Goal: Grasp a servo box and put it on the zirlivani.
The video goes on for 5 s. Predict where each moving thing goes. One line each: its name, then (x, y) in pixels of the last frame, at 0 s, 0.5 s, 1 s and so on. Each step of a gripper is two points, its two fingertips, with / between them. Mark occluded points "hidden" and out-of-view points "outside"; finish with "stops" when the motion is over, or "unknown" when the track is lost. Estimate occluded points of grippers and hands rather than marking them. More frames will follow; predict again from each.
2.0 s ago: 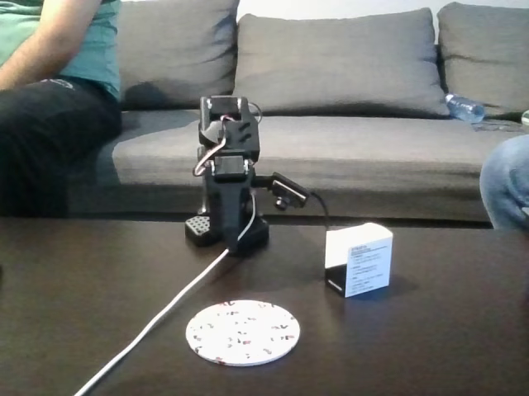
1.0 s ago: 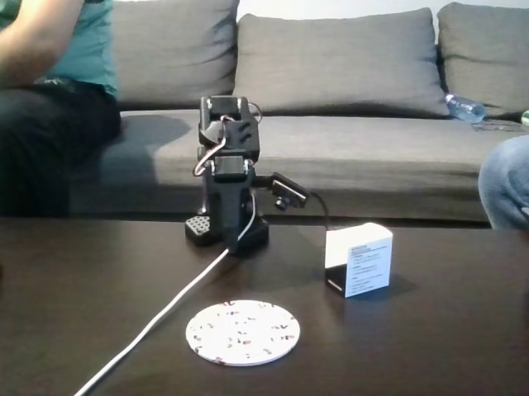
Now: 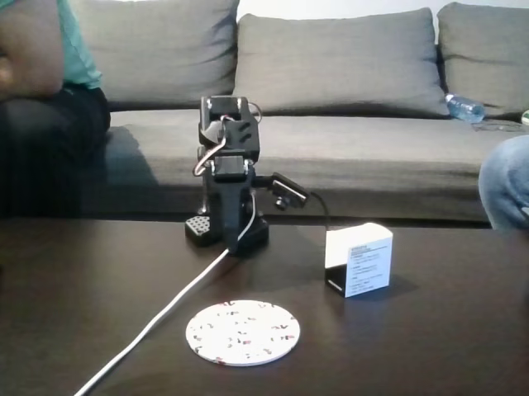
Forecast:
white and black servo box: (358, 260) (358, 260) (358, 260) (358, 260) (358, 260) (358, 260) (358, 260) (359, 260) (362, 259) (366, 259) (363, 238)
gripper: (231, 250)/(231, 250) (244, 241)/(245, 238) (321, 156)/(329, 144) (349, 205)/(357, 205) (340, 201)/(343, 201) (333, 205)/(350, 207) (340, 203)/(364, 207) (340, 220)/(370, 228) (339, 242)/(368, 253) (357, 247)/(375, 252) (357, 228)/(374, 233)

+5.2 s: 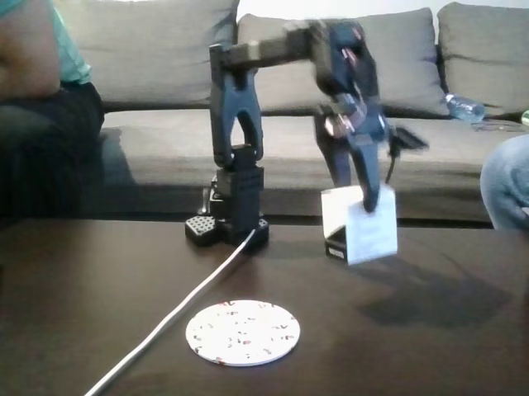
white and black servo box: (360, 224) (295, 274) (245, 294) (240, 306) stops
gripper: (354, 209)/(369, 212) (289, 263)/(294, 274) (245, 277)/(244, 292) (241, 276)/(241, 298) (241, 266)/(243, 292) (217, 200)/(217, 201) (227, 281)/(227, 282) (245, 250)/(245, 250) stops

